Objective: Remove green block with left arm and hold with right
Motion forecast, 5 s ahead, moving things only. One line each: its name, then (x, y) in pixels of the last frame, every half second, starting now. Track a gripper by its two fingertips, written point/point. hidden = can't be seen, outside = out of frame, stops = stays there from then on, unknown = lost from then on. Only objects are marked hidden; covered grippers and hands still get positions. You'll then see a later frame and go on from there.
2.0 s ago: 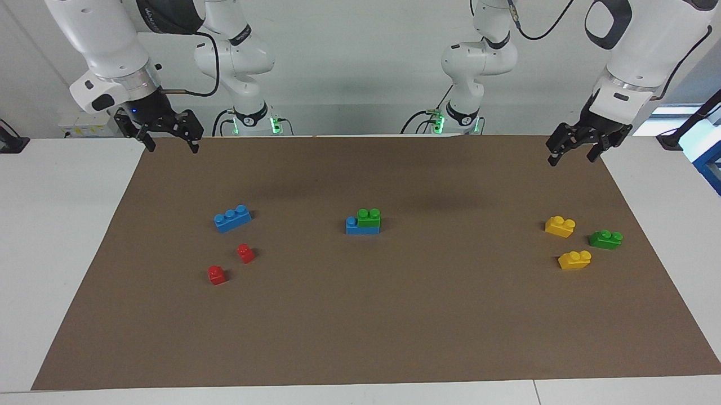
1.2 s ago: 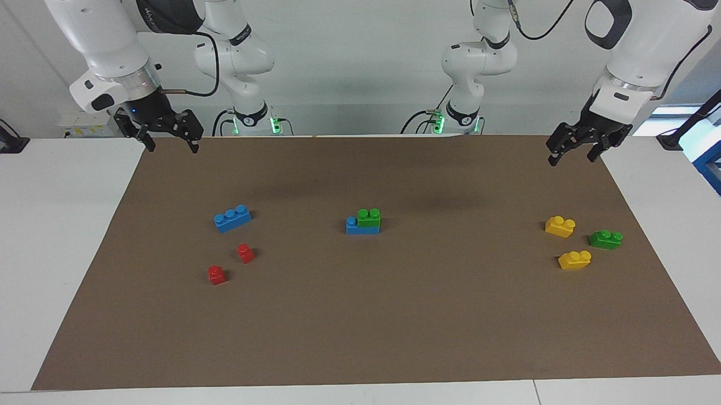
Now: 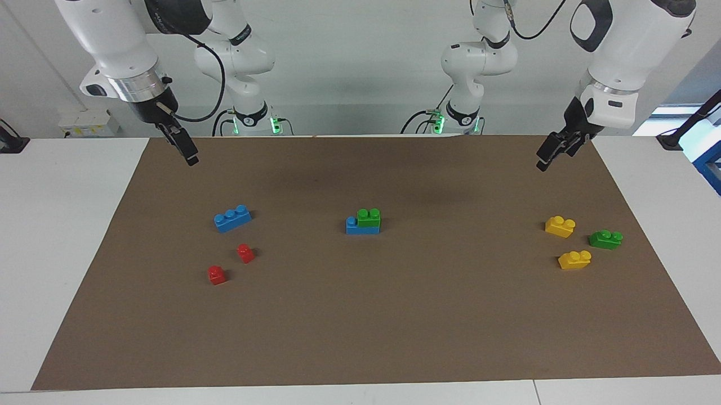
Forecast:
robot's left gripper: (544, 168)/(570, 154) (529, 170)/(541, 148) (516, 175)/(517, 150) (491, 177)/(489, 151) (469, 177)/(466, 152) (450, 177)/(446, 152) (428, 178)/(423, 153) (409, 188)/(404, 162) (397, 198)/(391, 173) (397, 199)/(391, 174) (395, 211)/(389, 185)
robot's right gripper: (172, 140)/(193, 162) (202, 142)/(207, 168) (225, 152)/(227, 177) (247, 152)/(248, 178) (272, 155)/(272, 183) (284, 167)/(284, 195) (302, 176)/(302, 204) (319, 184)/(320, 210) (324, 186)/(326, 211) (328, 188)/(331, 214) (334, 191)/(336, 217)

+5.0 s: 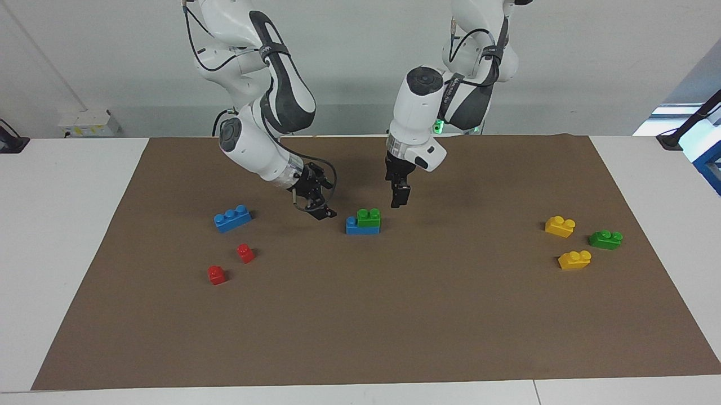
robot's left gripper: (395, 211)/(389, 185) (395, 213)/(388, 188) (393, 213)/(385, 188) (390, 213)/(382, 188) (388, 213)/(380, 188) (381, 215)/(373, 190) (381, 222)/(372, 198) (380, 227)/(371, 203) stops
robot's right gripper: (334, 191)/(336, 217) (339, 198)/(341, 224) (346, 203)/(347, 229) (349, 206)/(351, 232) (352, 209)/(353, 234) (352, 211)/(354, 236) (352, 212)/(353, 236) (352, 212)/(353, 237) (352, 215)/(353, 236) (353, 218)/(353, 234) (354, 221)/(354, 231)

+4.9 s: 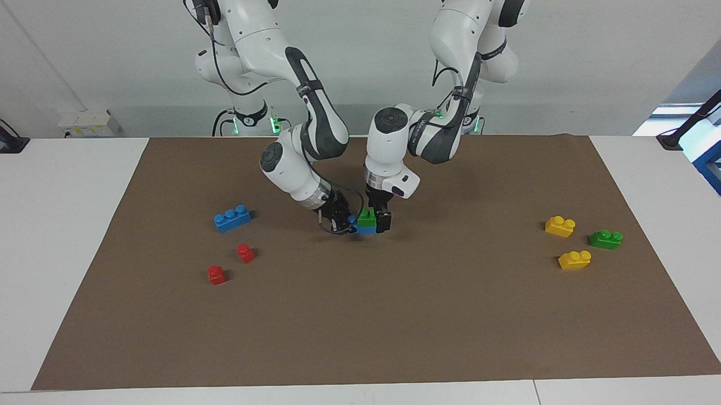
green block: (368, 217) (368, 217) (368, 219) (369, 218) (373, 211) (384, 194) (407, 192) (442, 199) (485, 206) (522, 210) (528, 222)
long blue block: (363, 226) (363, 226) (363, 227) (363, 227) (364, 227) (366, 225) (365, 226) (358, 228) (340, 230) (315, 224) (277, 223)
robot's left gripper: (380, 232)/(372, 208) (379, 232)/(372, 211) (375, 226)/(372, 217) (375, 226)/(372, 217) (376, 220)/(373, 211) (389, 202)/(387, 192) (411, 197)/(410, 187) (449, 210)/(451, 200) (491, 217)/(495, 208) (531, 221)/(535, 213) (534, 232)/(538, 224)
robot's right gripper: (353, 221)/(354, 232) (354, 222)/(354, 231) (353, 225)/(354, 234) (354, 225)/(354, 234) (355, 223)/(356, 232) (356, 222)/(357, 231) (356, 222)/(357, 231) (350, 225)/(350, 234) (331, 229)/(331, 239) (306, 222)/(307, 231) (266, 222)/(266, 232)

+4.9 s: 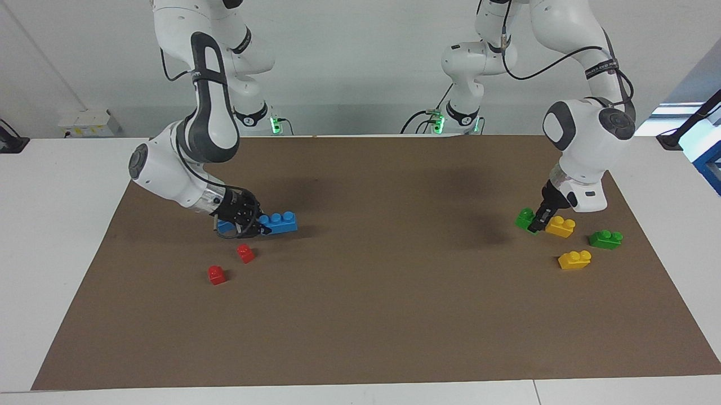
green block: (528, 220) (526, 233) (526, 241) stops
robot's left gripper: (533, 230)/(537, 222) (533, 244)/(536, 236) (530, 251)/(533, 242) (533, 251)/(535, 243) (530, 256)/(536, 234) (536, 254)/(543, 232) (550, 232)/(562, 212) (564, 193)/(589, 180) (559, 154)/(591, 147) (549, 146)/(583, 141) (547, 154)/(580, 148)
robot's right gripper: (270, 221)/(270, 232) (259, 222)/(260, 231) (259, 223)/(259, 232) (263, 224)/(263, 233) (265, 224)/(266, 233) (267, 222)/(267, 231) (266, 222)/(267, 232) (263, 215)/(264, 238) (263, 211)/(264, 236) (242, 201)/(245, 226) (205, 186)/(223, 202)

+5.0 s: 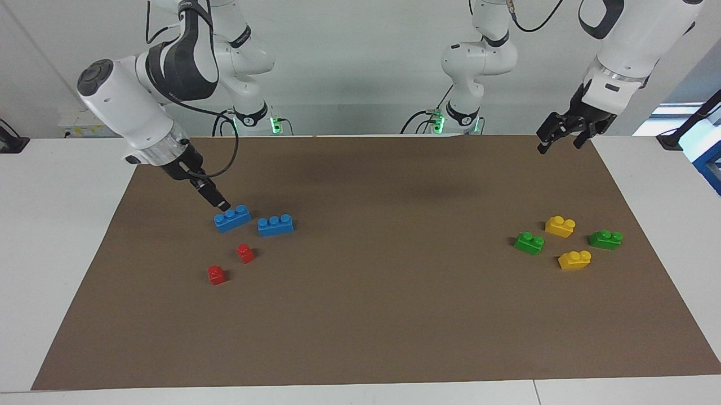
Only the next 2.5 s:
robot's right gripper: (205, 186)/(223, 202) (177, 169)/(211, 171) (174, 150)/(214, 149) (166, 142)/(206, 143) (157, 140)/(196, 143) (154, 147)/(194, 150)

